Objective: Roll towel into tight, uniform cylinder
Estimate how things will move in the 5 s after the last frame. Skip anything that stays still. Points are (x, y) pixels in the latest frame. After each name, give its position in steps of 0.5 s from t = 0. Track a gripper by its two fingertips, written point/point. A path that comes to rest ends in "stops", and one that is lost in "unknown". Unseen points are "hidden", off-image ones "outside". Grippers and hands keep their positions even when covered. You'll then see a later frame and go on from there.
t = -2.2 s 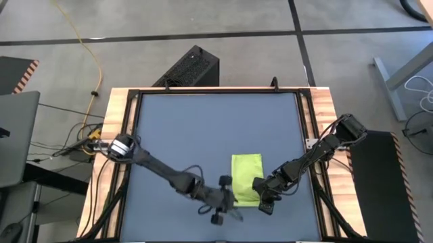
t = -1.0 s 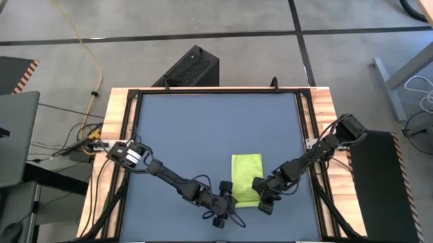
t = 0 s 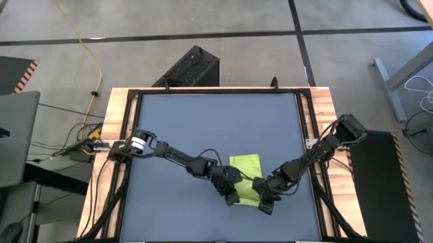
robot's left gripper: (236, 204)/(236, 204) (232, 201)/(232, 201) (230, 199)/(230, 199) stops
robot's right gripper: (260, 200)/(260, 200) (259, 200)/(260, 198) (263, 197)/(264, 194) (264, 206)/(263, 202) (263, 213)/(260, 204) (261, 211)/(258, 201) (259, 206)/(256, 196) (256, 202)/(254, 192) (256, 200)/(255, 190) (259, 209)/(257, 199) (259, 213)/(256, 203)

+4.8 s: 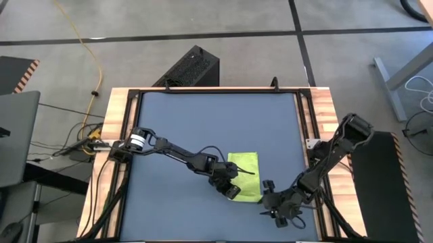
robot's left gripper: (229, 197)/(229, 197) (229, 198)/(229, 198) (229, 198)/(229, 198) (229, 198)/(229, 198) (227, 198)/(228, 200) (226, 192)/(227, 194) (233, 198)/(232, 202) (237, 196)/(233, 204) (233, 193)/(230, 202) (234, 193)/(231, 202) (230, 187)/(229, 194)
robot's right gripper: (259, 213)/(257, 203) (258, 211)/(256, 201) (256, 205)/(255, 195) (257, 200)/(257, 190) (257, 198)/(257, 193) (257, 197)/(257, 195) (256, 197)/(256, 196) (256, 198)/(256, 196) (255, 197)/(255, 196) (256, 198)/(256, 196) (255, 203)/(255, 201)

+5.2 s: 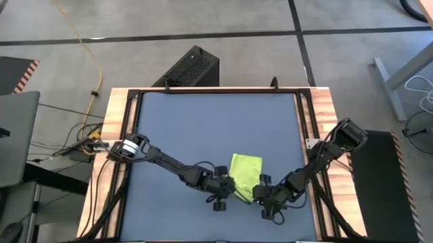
lime green towel: (244, 178) (241, 184) (239, 189) stops
robot's left gripper: (229, 190)/(229, 192) (224, 204)/(224, 204) (221, 209)/(221, 209) (221, 205)/(222, 206) (226, 196)/(226, 199) (241, 199)/(241, 203) (235, 201)/(236, 205) stops
robot's right gripper: (255, 203)/(255, 201) (257, 209)/(257, 207) (254, 208)/(255, 207) (255, 205)/(255, 205) (256, 203)/(256, 202) (255, 202)/(255, 201) (254, 204)/(256, 202) (260, 200)/(263, 196) (263, 206)/(261, 200) (259, 212)/(256, 206) (255, 211)/(253, 205)

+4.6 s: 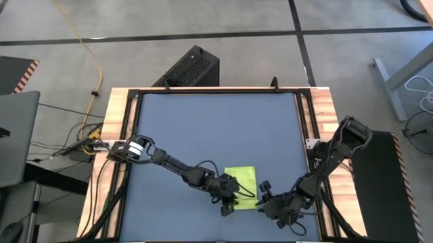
robot's left gripper: (234, 200)/(235, 203) (234, 201)/(234, 204) (233, 202)/(234, 205) (233, 202)/(234, 205) (236, 204)/(236, 207) (233, 206)/(233, 210) (235, 206)/(235, 209) (233, 195)/(233, 199) (226, 197)/(226, 201) (232, 199)/(231, 208) (232, 199)/(231, 210)
robot's right gripper: (258, 211)/(256, 205) (255, 211)/(253, 205) (256, 205)/(254, 200) (258, 207)/(258, 207) (256, 208)/(256, 208) (254, 206)/(254, 205) (253, 202)/(253, 202) (253, 202)/(253, 202) (251, 198)/(251, 198) stops

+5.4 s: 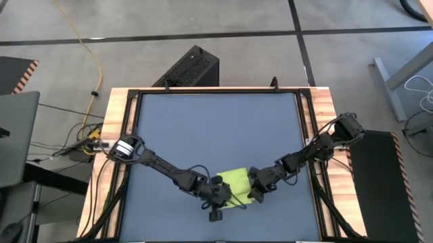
robot's left gripper: (229, 205)/(229, 205) (226, 206)/(226, 206) (221, 200)/(221, 200) (221, 195)/(222, 199) (221, 198)/(221, 203) (220, 196)/(220, 200) (237, 193)/(238, 198) (234, 192)/(235, 197) stops
robot's right gripper: (249, 194)/(249, 194) (248, 198)/(248, 198) (249, 193)/(249, 193) (248, 191)/(249, 191) (249, 191)/(250, 190) (249, 191)/(250, 190) (248, 190)/(250, 189) (248, 191)/(249, 190) (248, 189)/(250, 188) (248, 190)/(251, 188) (252, 189)/(255, 185)

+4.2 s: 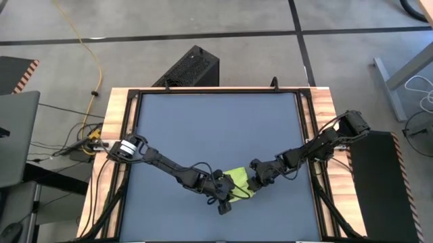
robot's right gripper: (248, 189)/(250, 188) (248, 191)/(251, 188) (255, 189)/(256, 183) (255, 203)/(250, 195) (251, 198)/(247, 194) (250, 196)/(246, 193) (249, 197)/(249, 197) (250, 204)/(250, 203) (249, 200)/(249, 199) (248, 198)/(248, 198) (250, 194)/(250, 194)

